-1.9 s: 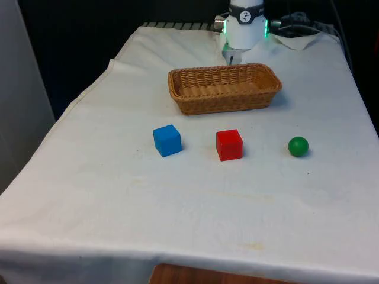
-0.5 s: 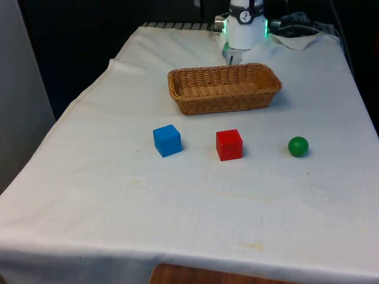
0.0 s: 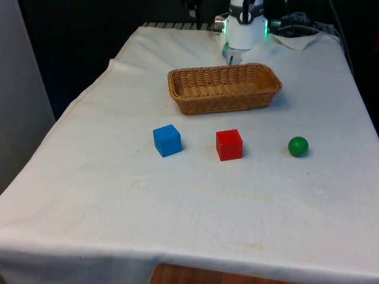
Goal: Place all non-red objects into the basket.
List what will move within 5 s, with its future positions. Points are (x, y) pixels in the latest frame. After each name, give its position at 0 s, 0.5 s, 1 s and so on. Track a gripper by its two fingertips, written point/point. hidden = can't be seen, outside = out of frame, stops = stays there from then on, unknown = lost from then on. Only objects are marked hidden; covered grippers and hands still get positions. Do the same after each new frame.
robot gripper: (198, 29)/(245, 23) (194, 40)/(240, 34) (185, 55)/(229, 48) (176, 71)/(217, 61) (166, 86)/(206, 75) (158, 100)/(197, 88) (155, 112)/(194, 100) (160, 121)/(197, 108) (159, 131)/(196, 118) (156, 139)/(193, 126) (154, 144)/(191, 131)

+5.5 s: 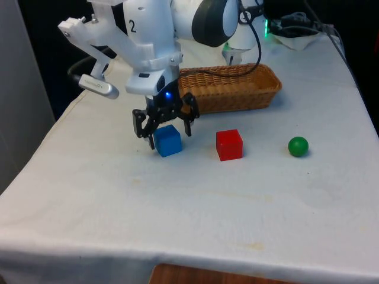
blue cube: (167, 141) (167, 141) (167, 139) (167, 130) (164, 112) (160, 93) (158, 71) (159, 51) (168, 38) (175, 30) (179, 36)
robot gripper: (153, 149)/(189, 135) (152, 149)/(187, 136) (154, 147)/(183, 136) (155, 139)/(178, 130) (152, 122)/(176, 113) (149, 103)/(173, 94) (145, 81)/(170, 71) (146, 61)/(171, 51) (155, 48)/(179, 39) (162, 40)/(186, 31) (168, 46)/(189, 37)

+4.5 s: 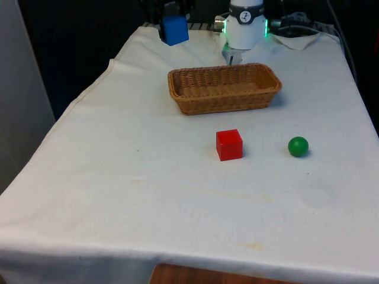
blue cube: (175, 30) (179, 36) (191, 42) (195, 56) (198, 68) (199, 78) (200, 86) stops
robot gripper: (162, 40)/(186, 31) (168, 46)/(189, 37) (180, 51)/(201, 43) (185, 66)/(205, 58) (187, 76)/(207, 69) (188, 83)/(209, 77) (187, 90)/(212, 82) (184, 89)/(214, 79) (191, 77)/(221, 66) (204, 68)/(235, 56) (225, 63)/(255, 51)

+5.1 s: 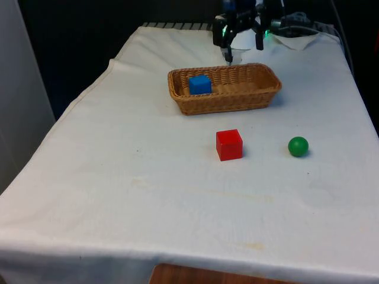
robot gripper: (230, 62)/(260, 50) (249, 68)/(280, 55) (263, 76)/(294, 62) (276, 85)/(309, 70) (290, 93)/(323, 77) (300, 109)/(335, 91) (299, 119)/(333, 102) (297, 128)/(332, 113) (295, 138)/(330, 124) (289, 147)/(324, 133) (281, 153)/(316, 140)

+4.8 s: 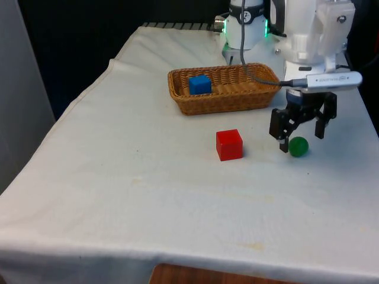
green ball: (298, 147) (298, 147) (298, 147) (298, 147) (296, 147) (294, 141) (295, 131) (295, 121) (293, 102) (289, 83) (282, 68)
robot gripper: (284, 152)/(319, 138) (277, 156)/(312, 143) (276, 156)/(311, 143) (275, 156)/(310, 143) (278, 157)/(306, 146) (281, 151)/(304, 143) (282, 141)/(304, 134) (284, 131)/(304, 125) (282, 112)/(302, 106) (278, 93)/(299, 87) (271, 78)/(293, 72)

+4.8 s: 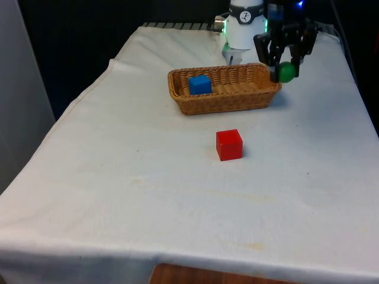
green ball: (285, 72) (278, 62) (272, 55) (267, 51) (266, 51) (263, 52) (258, 52) (254, 53) (249, 56) (244, 61) (242, 70)
robot gripper: (274, 82)/(296, 76) (267, 72)/(288, 66) (261, 64)/(283, 59) (257, 60)/(279, 56) (256, 60)/(277, 56) (253, 60)/(274, 57) (249, 61)/(269, 57) (245, 61)/(265, 58) (239, 64)/(259, 61) (235, 68)/(254, 65) (233, 78)/(251, 75)

